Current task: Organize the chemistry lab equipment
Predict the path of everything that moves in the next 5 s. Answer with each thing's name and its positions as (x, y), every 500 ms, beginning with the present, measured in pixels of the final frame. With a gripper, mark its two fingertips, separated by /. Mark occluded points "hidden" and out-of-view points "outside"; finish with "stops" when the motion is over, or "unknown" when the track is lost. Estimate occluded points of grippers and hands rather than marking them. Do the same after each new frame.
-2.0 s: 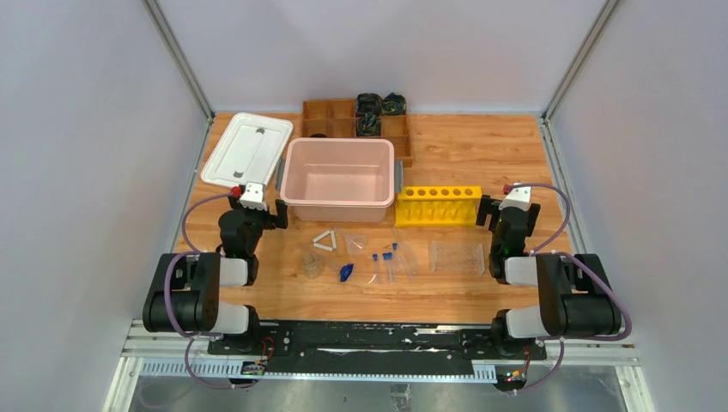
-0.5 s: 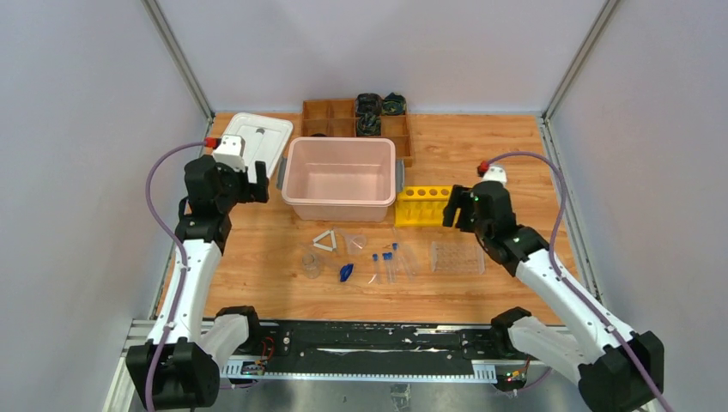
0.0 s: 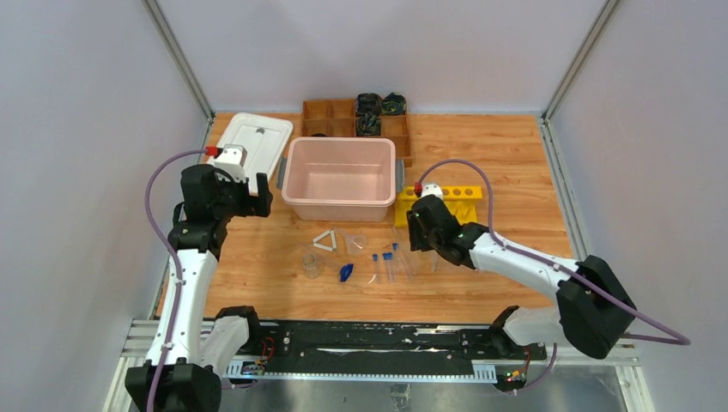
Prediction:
long clear glass test tube: (402, 250) (402, 250) (402, 250) (401, 249) (392, 238) (378, 221) (334, 187) (311, 174) (300, 170) (293, 181) (295, 187)
blue-capped clear tube: (397, 257) (391, 255) (365, 244) (361, 244) (360, 246) stops
small clear cylinder with blue base: (389, 267) (386, 268) (372, 270) (361, 272) stops
robot's left gripper: (237, 190)/(271, 195) (242, 196)/(275, 200) (245, 200)/(277, 204) (245, 196)/(278, 201) (246, 185)/(279, 193) (264, 185)/(289, 194) (285, 181)/(304, 189) (305, 185)/(318, 188) (312, 186)/(317, 188) (312, 197)/(315, 199) (310, 205)/(313, 208)
robot's right gripper: (411, 238)/(424, 235) (396, 241)/(406, 238) (393, 240)/(399, 238) (392, 239)/(397, 238) (387, 231)/(392, 230) (378, 228)/(383, 226) (325, 176)/(331, 174) (305, 163)/(310, 162) (297, 160)/(302, 160) (301, 168)/(316, 167) (295, 180)/(309, 177)

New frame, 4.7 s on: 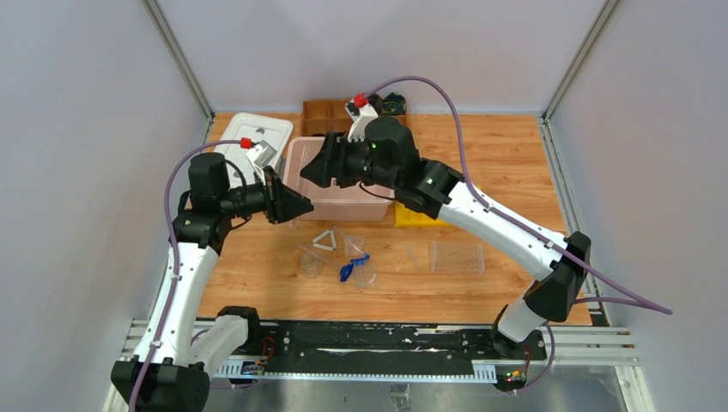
long clear glass test tube: (291, 188) (299, 187) hidden hidden hidden hidden hidden hidden hidden (436, 207) (436, 207)
robot's left gripper: (311, 202)/(313, 205) (309, 207)/(312, 211) (299, 201)/(316, 218) (276, 201)/(302, 212) (268, 196)/(296, 208) (266, 196)/(295, 208) (265, 195)/(294, 207) (264, 195)/(293, 207) (264, 194)/(293, 207) (260, 191)/(290, 206) (259, 189)/(290, 204)
robot's right gripper: (301, 173)/(318, 170) (297, 185)/(303, 183) (324, 173)/(329, 172) (418, 158)/(424, 157) (437, 156)/(442, 155) (438, 166)/(443, 166) (438, 170)/(443, 169) (435, 178)/(440, 178) (434, 182)/(439, 181) (437, 166)/(465, 169) (390, 216)/(405, 213)

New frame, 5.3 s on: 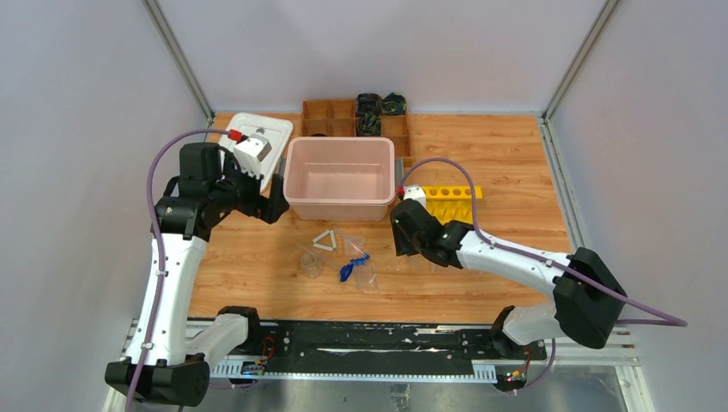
short clear glass test tube: (412, 257) (411, 257) (407, 255) (394, 245) (350, 220) (316, 214) (307, 208) (304, 213) (305, 212) (304, 209) hidden
robot's left gripper: (258, 189)/(289, 204) (259, 189)/(290, 204) (259, 189)/(290, 204) (265, 191)/(294, 206) (298, 213)/(313, 226) (311, 217)/(318, 225) (315, 219)/(317, 223) (313, 221)/(314, 223) (310, 222)/(312, 224) (309, 222)/(311, 225) (292, 205)/(313, 221)
robot's right gripper: (397, 243)/(410, 240) (400, 252)/(414, 249) (403, 252)/(406, 251) (391, 235)/(391, 235) (344, 206)/(344, 206) (310, 202)/(310, 202) (305, 199)/(305, 199) (299, 198)/(312, 194) (300, 207)/(313, 203) (302, 203)/(303, 202) (391, 178)/(392, 177)

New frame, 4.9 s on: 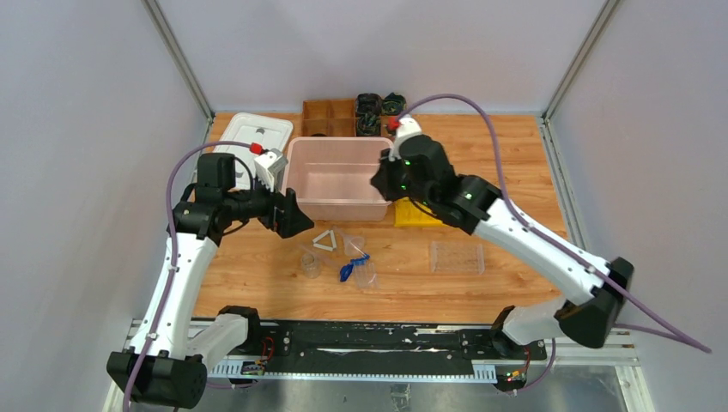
robot's left gripper: (294, 206)/(314, 222) (284, 200)/(308, 214) (283, 199)/(308, 214) (283, 199)/(308, 214) (283, 199)/(308, 214) (282, 199)/(307, 213) (280, 199)/(306, 213) (278, 197)/(304, 211) stops
robot's right gripper: (377, 180)/(378, 180) (419, 198)/(420, 198) (419, 193)/(420, 193) (424, 191)/(425, 191) (423, 190)/(424, 190) (424, 193)/(425, 193) (423, 198)/(424, 198) (420, 203)/(427, 202) (406, 201)/(416, 200) (368, 243)/(379, 240) (357, 245)/(371, 239)

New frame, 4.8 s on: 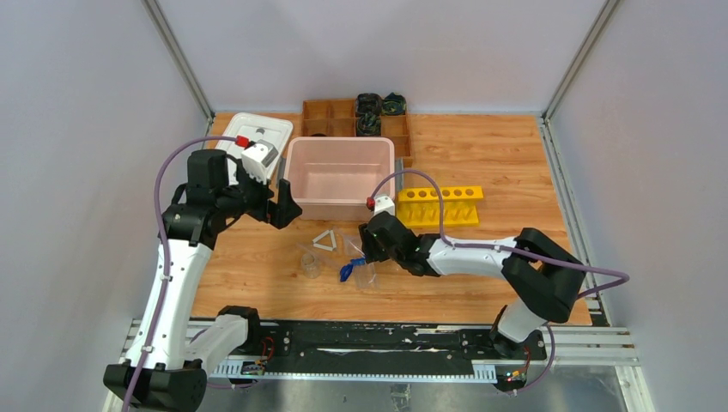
blue-capped clear tube: (358, 249) (358, 249) (358, 249) (361, 248) hidden hidden hidden hidden hidden (392, 261) (391, 262)
robot's right gripper: (363, 248)/(379, 242) (354, 245)/(365, 240) (356, 250)/(365, 246) (365, 253)/(368, 251) (382, 253)/(384, 251) (389, 261)/(401, 256) (372, 271)/(382, 267) (372, 271)/(377, 269) (379, 271)/(379, 271) (358, 224)/(360, 224) (384, 256)/(390, 253)

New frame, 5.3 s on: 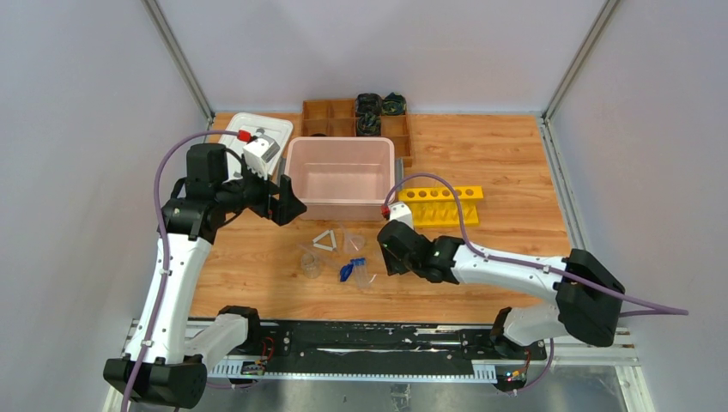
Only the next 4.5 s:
blue-capped clear tube: hidden (391, 262) (380, 255) (364, 250) (328, 255) (314, 253) (310, 248) (313, 227) (321, 195) (323, 199)
robot's left gripper: (281, 190)/(306, 206) (281, 190)/(306, 206) (283, 192)/(307, 210) (301, 202)/(312, 239) (306, 221)/(297, 253) (309, 230)/(300, 247) (303, 232)/(301, 236) (303, 217)/(303, 221) (316, 203)/(318, 206) (320, 205)/(322, 208)
robot's right gripper: (388, 260)/(401, 255) (384, 262)/(397, 257) (386, 259)/(386, 259) (360, 245)/(360, 245) (324, 253)/(324, 253) (309, 248)/(309, 248) (305, 246)/(305, 246) (319, 212)/(335, 210) (329, 203)/(349, 195) (315, 194)/(333, 187)

